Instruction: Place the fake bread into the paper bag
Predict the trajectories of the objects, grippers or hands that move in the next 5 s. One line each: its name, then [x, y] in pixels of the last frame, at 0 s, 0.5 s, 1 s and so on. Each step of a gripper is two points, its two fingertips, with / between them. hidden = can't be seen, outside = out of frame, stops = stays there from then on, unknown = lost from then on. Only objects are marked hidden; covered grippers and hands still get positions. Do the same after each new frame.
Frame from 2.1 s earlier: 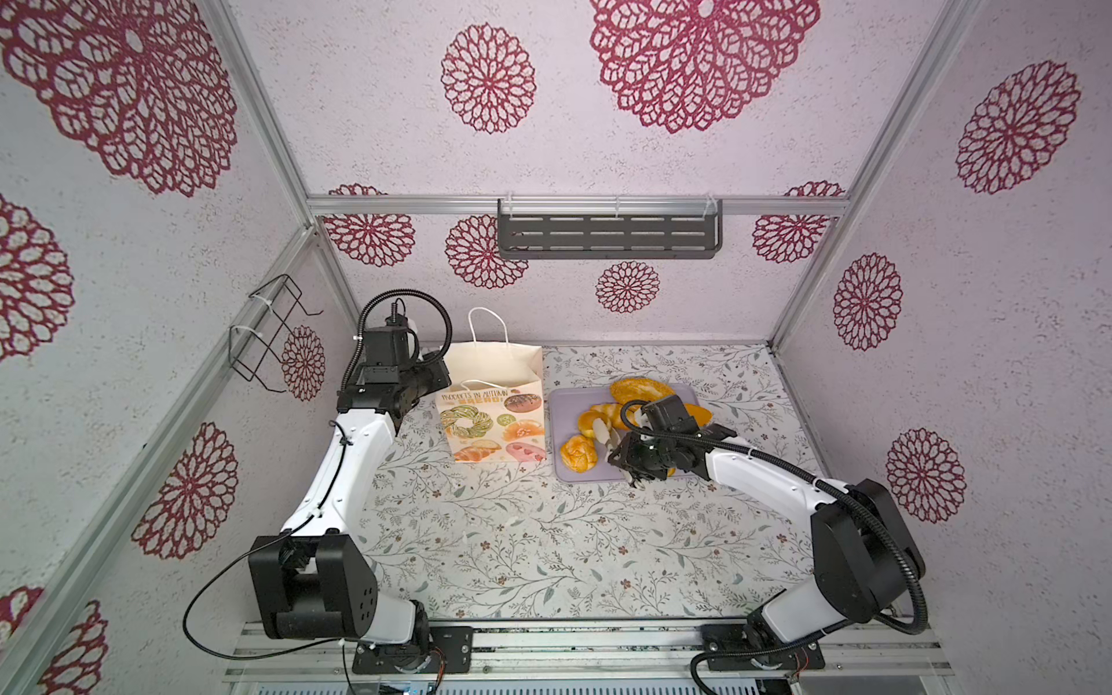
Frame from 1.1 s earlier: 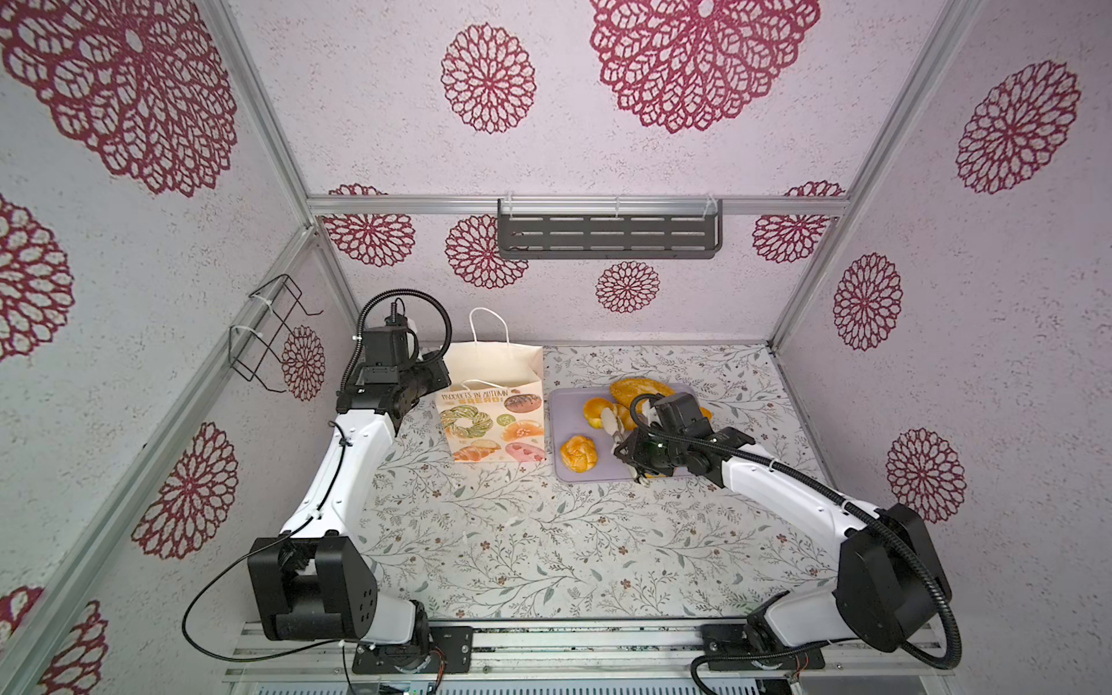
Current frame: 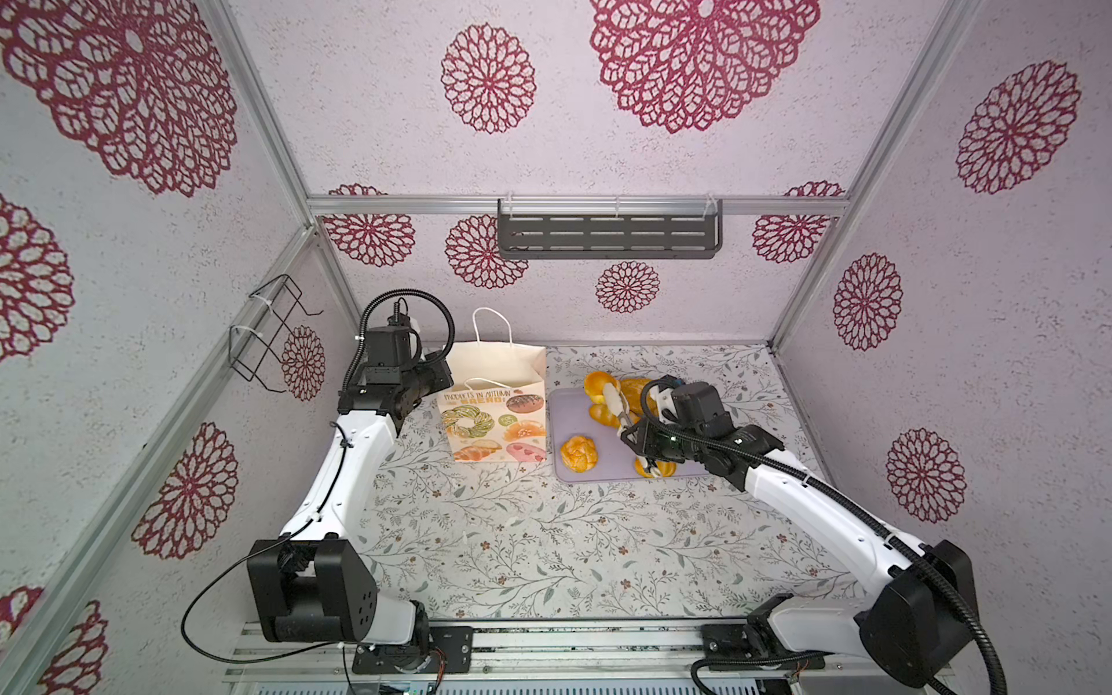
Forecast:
round bagel bread: [601, 386] [596, 360] [596, 354] [587, 337] [563, 326] [534, 326] [512, 340] [502, 346] hidden hidden hidden
robot's right gripper: [622, 437]/[632, 439] [620, 414]/[630, 415] [621, 410]/[630, 411] [617, 401]/[627, 401] [598, 392]/[607, 390] [578, 395]/[587, 392] [556, 406]/[565, 402] [544, 405]/[553, 402] [536, 410]/[548, 406] [536, 408]/[552, 403] [544, 399]/[560, 393]

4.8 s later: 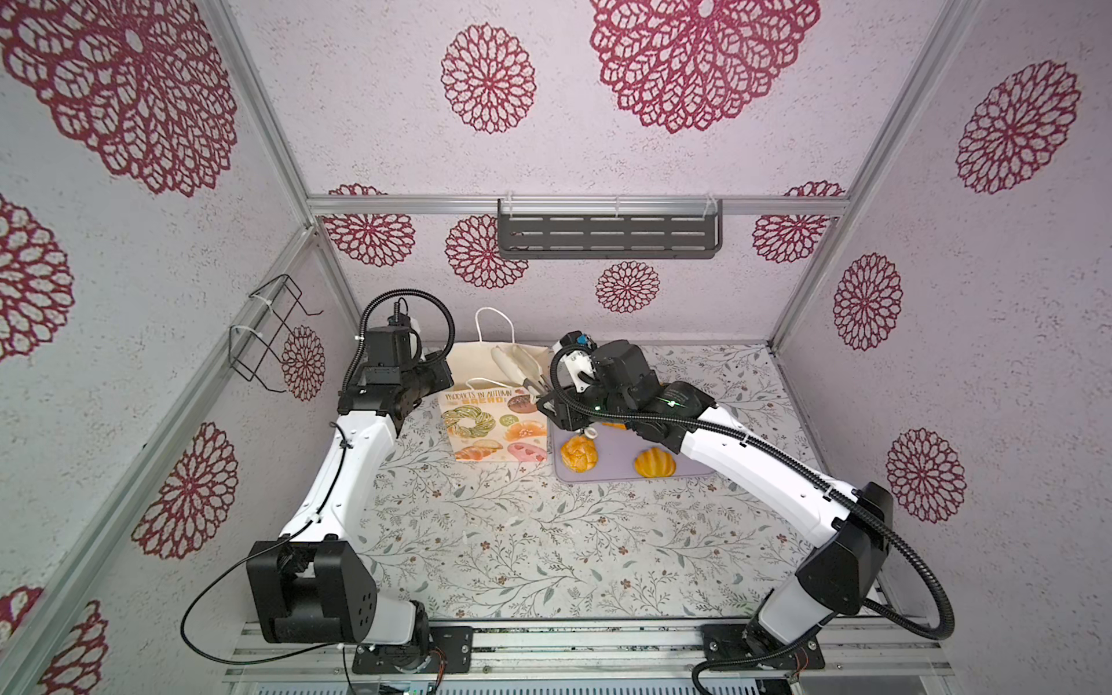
robot's right gripper: [539, 404]/[556, 398] [554, 393]/[572, 387] [588, 399]/[607, 395] [634, 405]/[654, 404] [651, 428]/[674, 426] [656, 449]/[680, 447] [661, 465]/[686, 464] [663, 474]/[690, 472] [665, 480]/[694, 477] [669, 488]/[698, 486] [667, 490]/[696, 488]

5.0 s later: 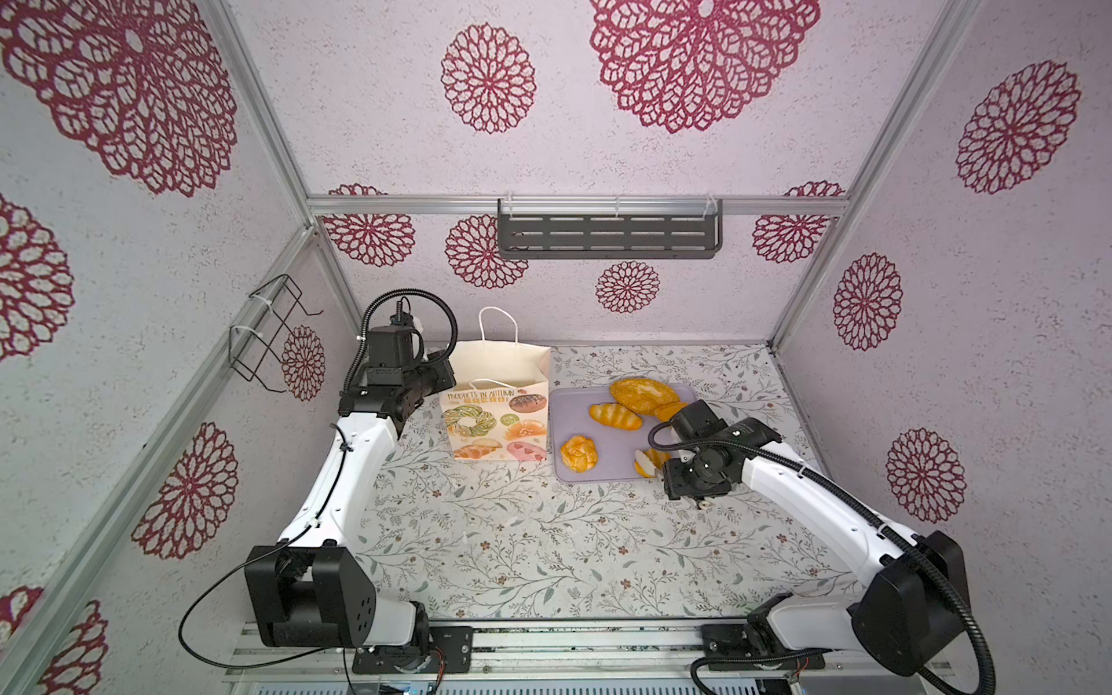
striped croissant roll: [653, 462] [653, 462] [652, 461] [650, 458] [646, 438] [643, 416] [638, 397] [627, 374] [613, 344] [580, 343] [547, 344]
robot's right gripper: [667, 490]/[696, 488] [665, 493]/[693, 490] [666, 493]/[689, 491] [667, 490]/[681, 489] [663, 476]/[675, 476] [663, 455]/[675, 456] [656, 444]/[667, 444] [653, 433]/[664, 434] [638, 403]/[649, 402] [604, 397]/[615, 394] [577, 400]/[587, 397]

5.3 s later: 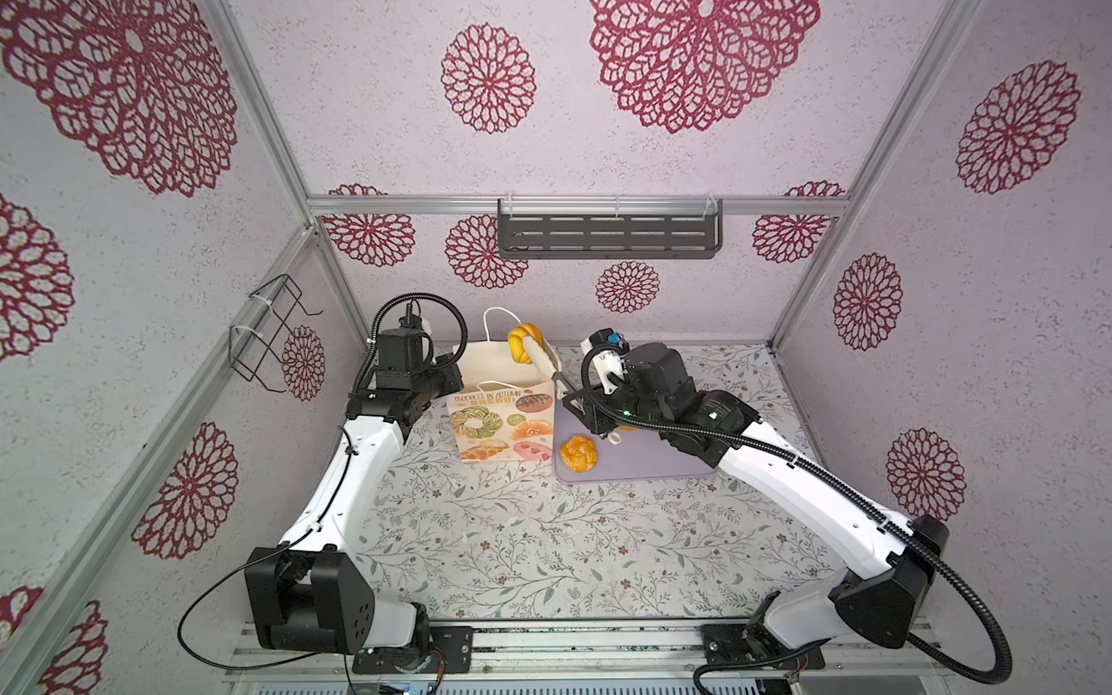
striped croissant roll: [525, 344] [514, 349] [503, 354] hidden hidden hidden hidden hidden hidden hidden hidden
robot's right gripper: [564, 402]/[574, 399] [545, 409]/[555, 405] [540, 408]/[556, 402] [539, 405]/[559, 398] [541, 404]/[562, 397] [556, 401]/[578, 393] [618, 390]/[642, 381] [662, 408]/[685, 394] [684, 412]/[707, 397] [692, 427]/[711, 412] [696, 437]/[715, 422]

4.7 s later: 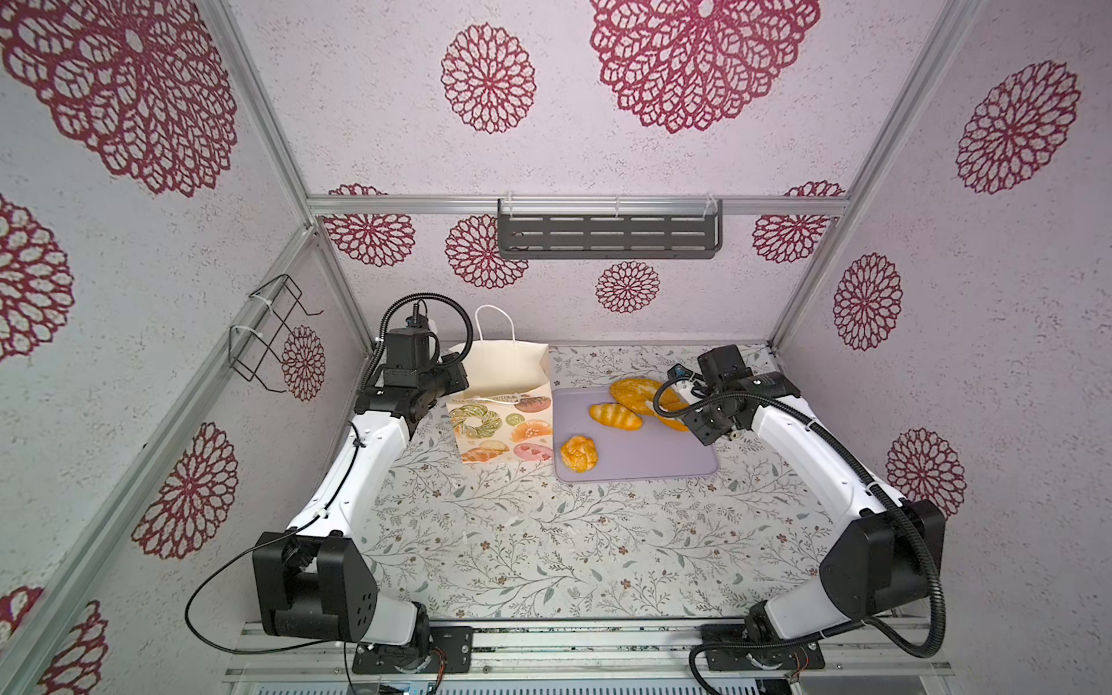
twisted orange pastry: [686, 417] [686, 417] [686, 417] [685, 417] [682, 416] [679, 413] [674, 412] [646, 412] [645, 411] [644, 409] [631, 396]
robot's right gripper: [694, 431]/[713, 415] [701, 439]/[719, 424] [702, 443]/[720, 426] [704, 445]/[722, 428] [703, 441]/[720, 425] [703, 439]/[718, 425] [701, 438]/[712, 427] [681, 444]/[689, 434] [679, 441]/[688, 433] [674, 446]/[683, 438] [666, 438]/[676, 430]

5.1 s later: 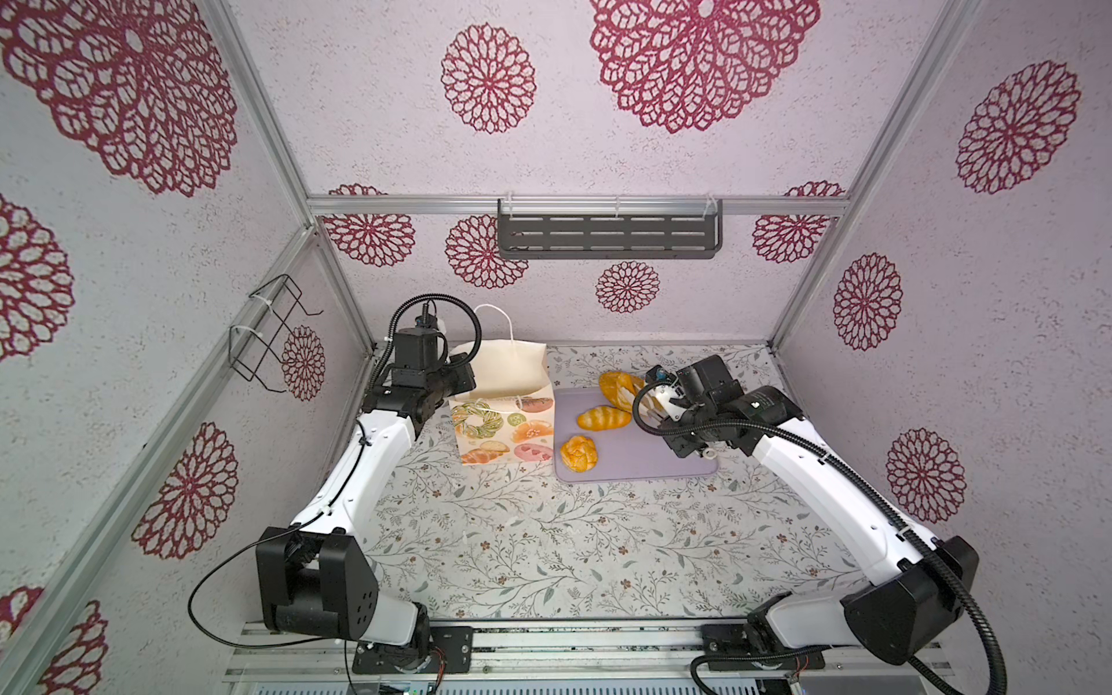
twisted orange pastry: [627, 393] [616, 378] [598, 363] [577, 348] [552, 341] [528, 341] [509, 344] [501, 368] [495, 393] stops
robot's right gripper: [665, 434]/[674, 427] [655, 425]/[665, 418] [640, 416]/[650, 410] [625, 405]/[635, 398] [611, 399]/[621, 390] [584, 403]/[593, 393] [567, 403]/[576, 393] [556, 413]/[565, 404] [553, 421]/[566, 409] [552, 417]/[566, 404] [580, 391]/[596, 380]

